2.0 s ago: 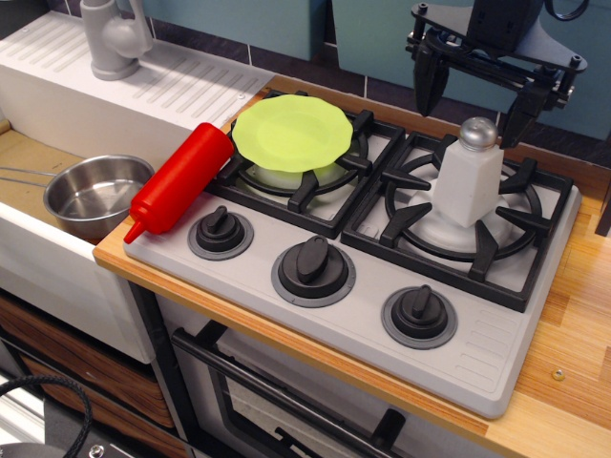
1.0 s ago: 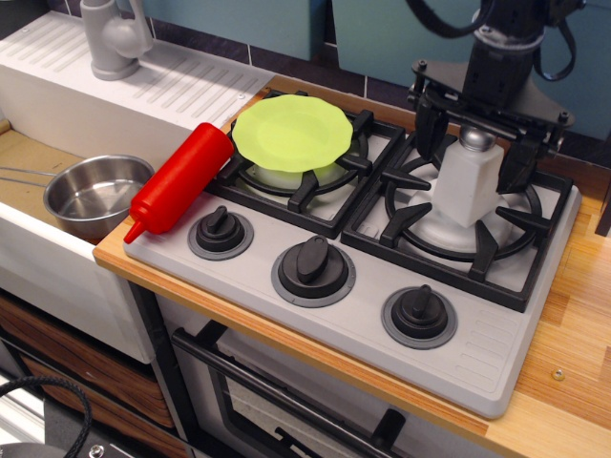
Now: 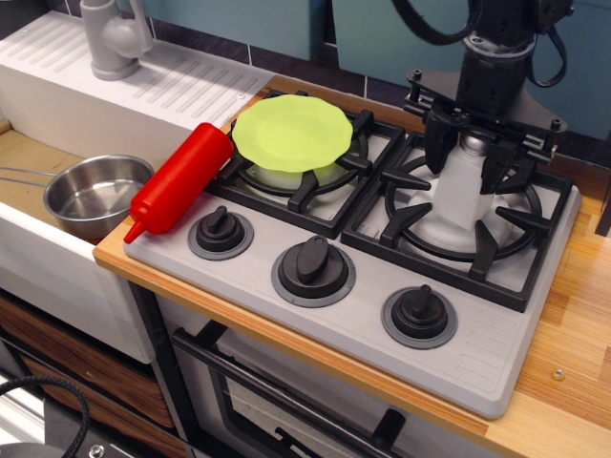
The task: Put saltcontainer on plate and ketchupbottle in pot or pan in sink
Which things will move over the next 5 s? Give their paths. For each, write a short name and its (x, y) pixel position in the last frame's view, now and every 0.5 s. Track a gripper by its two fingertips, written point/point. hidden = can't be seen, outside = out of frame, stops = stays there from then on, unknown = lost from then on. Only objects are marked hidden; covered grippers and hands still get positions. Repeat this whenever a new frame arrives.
white salt shaker with silver cap: (463, 178) (456, 177) (436, 151) (413, 120) (361, 101) (315, 101) (274, 99) (279, 106) (283, 110) (287, 114) (287, 114)
black robot gripper: (435, 172)/(488, 192) (427, 166)/(483, 188) (405, 137)/(458, 159) (381, 103)/(431, 124) (325, 84)/(368, 106) (279, 86)/(315, 109) (238, 88)/(270, 110) (241, 93)/(276, 115) (243, 88)/(285, 115) (245, 84)/(295, 115) (240, 39)/(294, 72)

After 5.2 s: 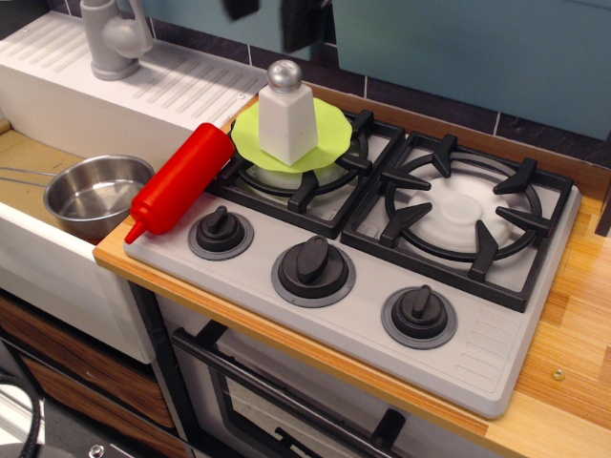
red ketchup bottle: (180, 180) (180, 180) (180, 180) (180, 180) (180, 180) (180, 180) (180, 180) (180, 180) (182, 182) (169, 150) (143, 95)
black robot gripper: (238, 17)/(293, 51) (266, 31)/(313, 69) (241, 40)/(287, 80) (211, 49)/(257, 90) (163, 59)/(212, 96) (153, 101)/(202, 134) (145, 143)/(194, 173) (154, 168)/(203, 198) (161, 184)/(206, 212) (148, 155)/(188, 183) (120, 103)/(160, 132)

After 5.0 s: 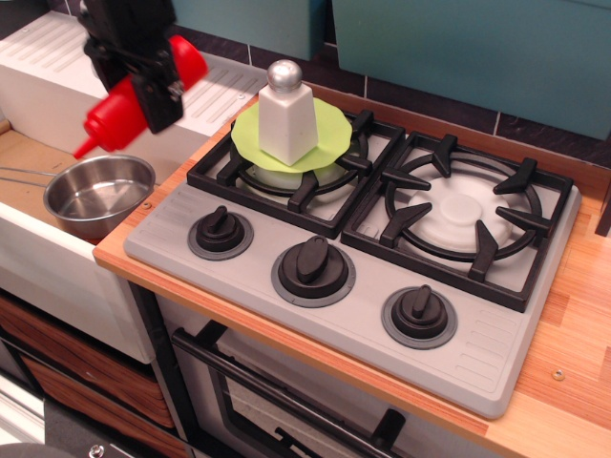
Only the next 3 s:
red ketchup bottle: (143, 95) (113, 80) (116, 111) (110, 152) (115, 172) (109, 175) (101, 169)
black robot gripper: (120, 103)/(160, 132) (94, 85)/(129, 113) (98, 114)/(131, 141) (97, 157)/(126, 180) (103, 177)/(130, 199) (83, 167)/(113, 190) (62, 149)/(95, 175)

